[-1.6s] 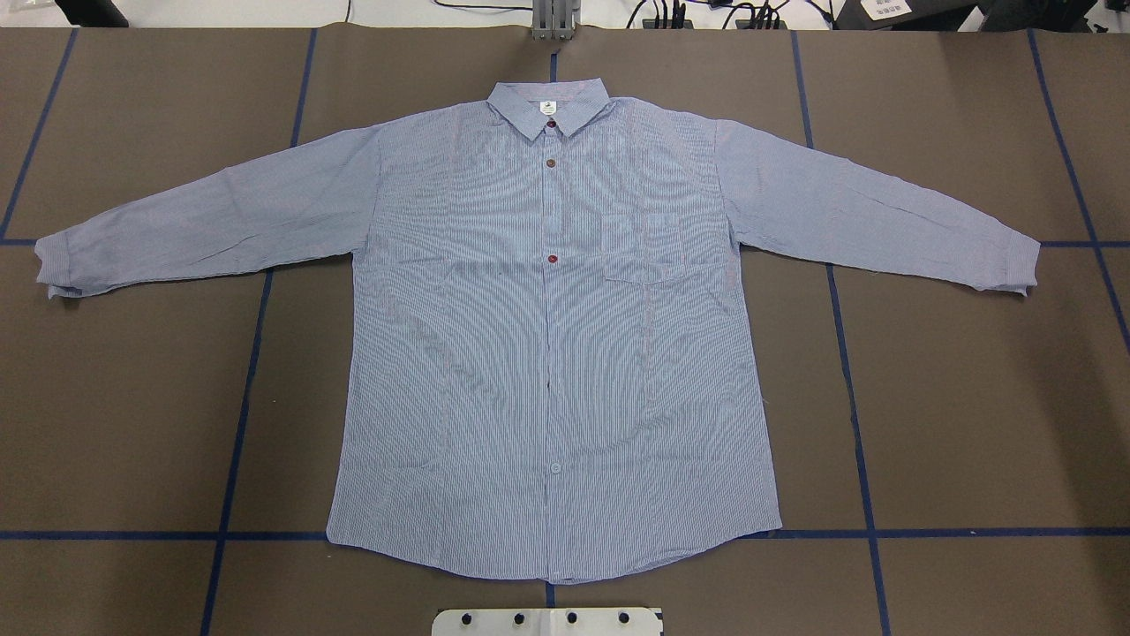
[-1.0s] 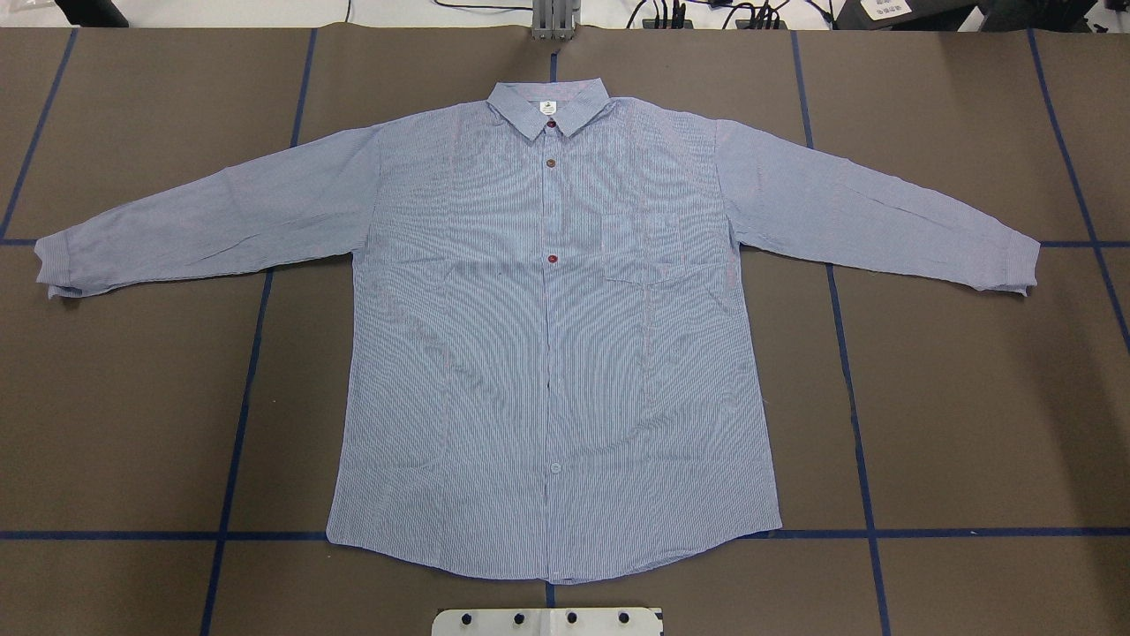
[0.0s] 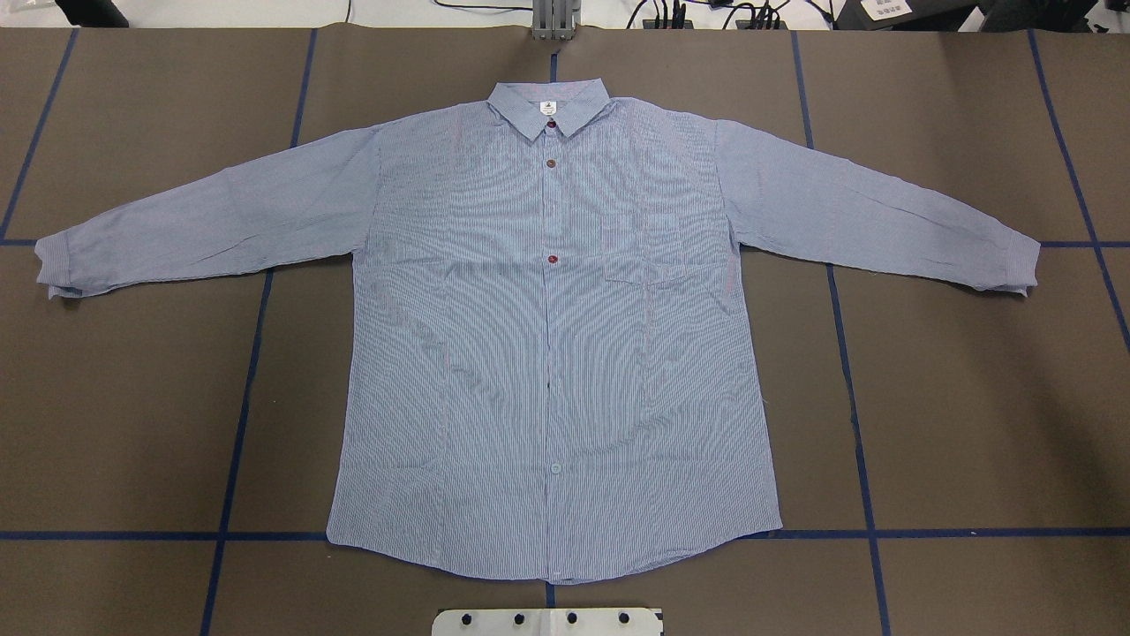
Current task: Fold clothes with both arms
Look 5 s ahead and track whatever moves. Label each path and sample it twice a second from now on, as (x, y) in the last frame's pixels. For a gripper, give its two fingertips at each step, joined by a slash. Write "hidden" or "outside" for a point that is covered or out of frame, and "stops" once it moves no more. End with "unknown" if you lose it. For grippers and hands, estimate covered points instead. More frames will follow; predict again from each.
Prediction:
robot's right gripper: outside (1046, 253)/(1097, 226) (1018, 274)/(1061, 241) (1021, 287)/(1060, 248) (1020, 299)/(1055, 261) (1019, 296)/(1043, 269) (1019, 294)/(1039, 273) (1022, 292)/(1035, 279) (1030, 282)/(1030, 282) (995, 225)/(995, 225) (860, 168)/(860, 168)

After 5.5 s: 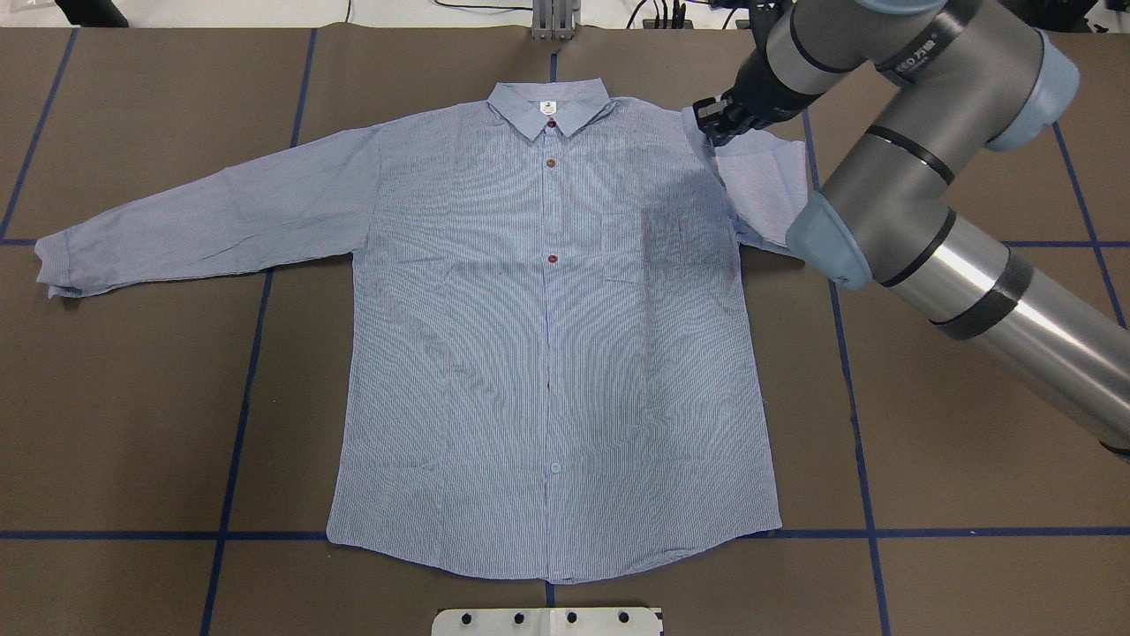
robot's left gripper: outside outside outside outside outside outside outside outside outside/(28, 239) (8, 253)/(65, 263) (33, 265)/(89, 276)
robot's right gripper: (714, 139)/(714, 139) (627, 99)/(627, 99) (543, 147)/(543, 147) (486, 178)/(493, 177) (421, 169)/(486, 159) (461, 164)/(531, 165) (638, 156)/(714, 149) (893, 163)/(970, 139) (1103, 198)/outside outside outside

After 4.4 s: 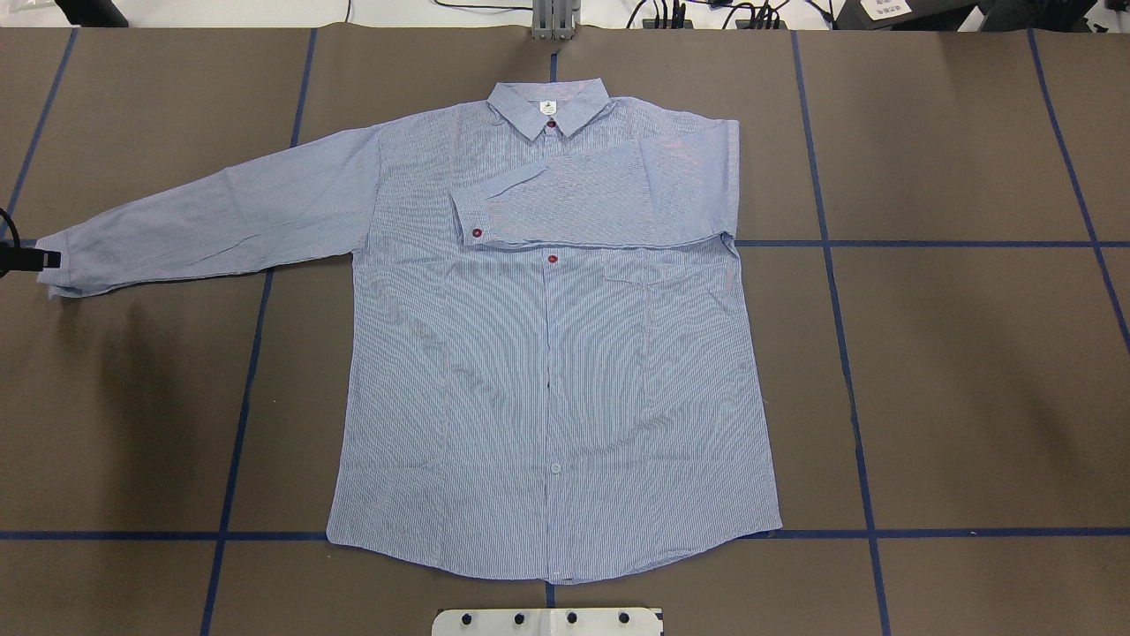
blue striped shirt: (516, 330) (516, 330) (515, 330) (510, 332) (512, 332) (521, 333) (533, 335) (543, 340) stops
robot's left gripper: outside/(56, 259) (30, 262)/(86, 272) (49, 275)/(89, 283) (70, 282)/(75, 283) (95, 274)/(99, 275) (150, 217)/(156, 217) (261, 167)/(268, 167) (426, 186)/(433, 185) (491, 170)/(498, 169) (537, 159)/(543, 158) (569, 187)/(577, 185)

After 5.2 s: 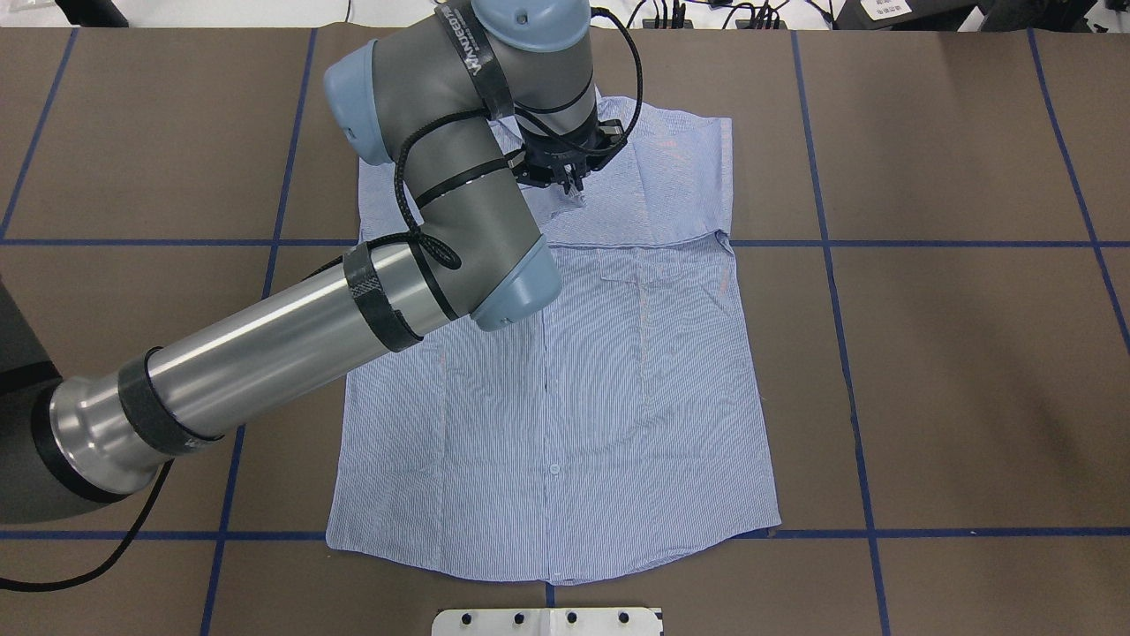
robot's left gripper: (583, 201)/(603, 195) (617, 218)/(685, 191) (561, 239)/(631, 221) (416, 297)/(489, 291) (337, 352)/(409, 347) (303, 463)/(374, 460) (304, 502)/(371, 497) (311, 514)/(368, 510) (322, 529)/(368, 527) stops
robot's right gripper: outside outside (1105, 208)/outside (940, 263)/(1007, 254) (826, 376)/(897, 375) (804, 420)/(875, 420) stops

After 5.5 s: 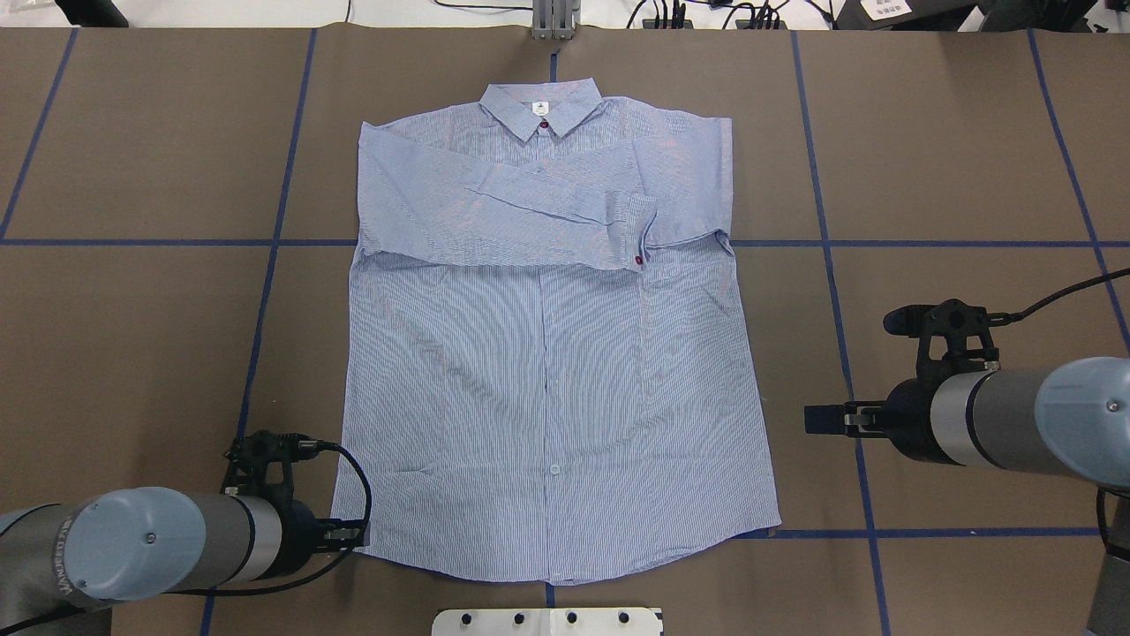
blue striped shirt: (551, 343) (551, 343) (551, 345) (553, 346) (553, 346) (553, 346) (553, 346) (553, 346) (553, 346) (552, 353) (555, 393)
robot's left gripper: (339, 535)/(362, 534) (348, 543)/(349, 543) (351, 543)/(353, 543) (357, 543)/(358, 543) (359, 543)/(360, 543) (360, 543)/(361, 543) (361, 543)/(362, 543) (360, 544)/(362, 544) (360, 544)/(362, 544) (363, 551)/(365, 551) (352, 616)/(354, 616)
robot's right gripper: (808, 420)/(879, 420) (807, 420)/(879, 420) (804, 430)/(876, 432) (787, 460)/(857, 474) (763, 491)/(822, 507) (766, 504)/(798, 511) (767, 510)/(796, 516) (768, 513)/(789, 517) (766, 518)/(770, 519) (763, 496)/(764, 496) (804, 522)/(805, 523)

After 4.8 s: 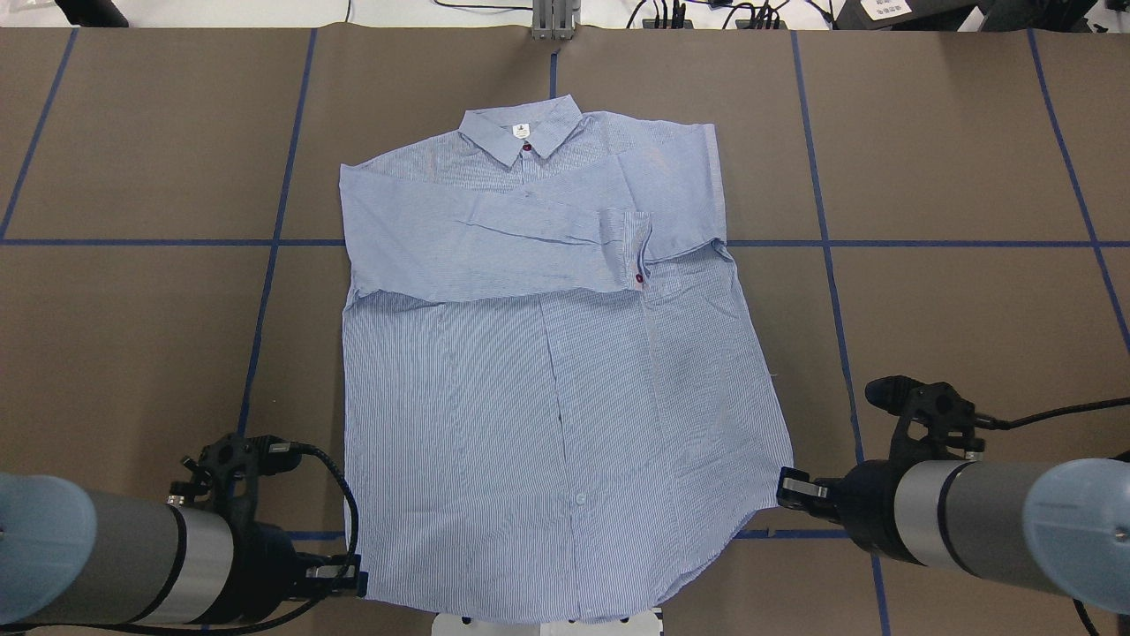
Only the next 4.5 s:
blue striped shirt: (551, 371) (561, 427) (557, 373) (549, 317) (549, 309) stops
robot's left gripper: (362, 583)/(364, 583) (318, 630)/(320, 630) (344, 455)/(346, 455) (325, 311)/(327, 310) (337, 260)/(338, 259) (362, 249)/(364, 249) (365, 240)/(367, 240) (344, 220)/(362, 221) (299, 211)/(359, 216) (289, 303)/(345, 309)
robot's right gripper: (782, 498)/(784, 498) (839, 529)/(840, 529) (781, 378)/(783, 378) (773, 261)/(775, 262) (751, 206)/(752, 207) (723, 199)/(724, 200) (724, 202)/(725, 202) (719, 197)/(735, 199) (697, 178)/(756, 188) (715, 196)/(780, 203)

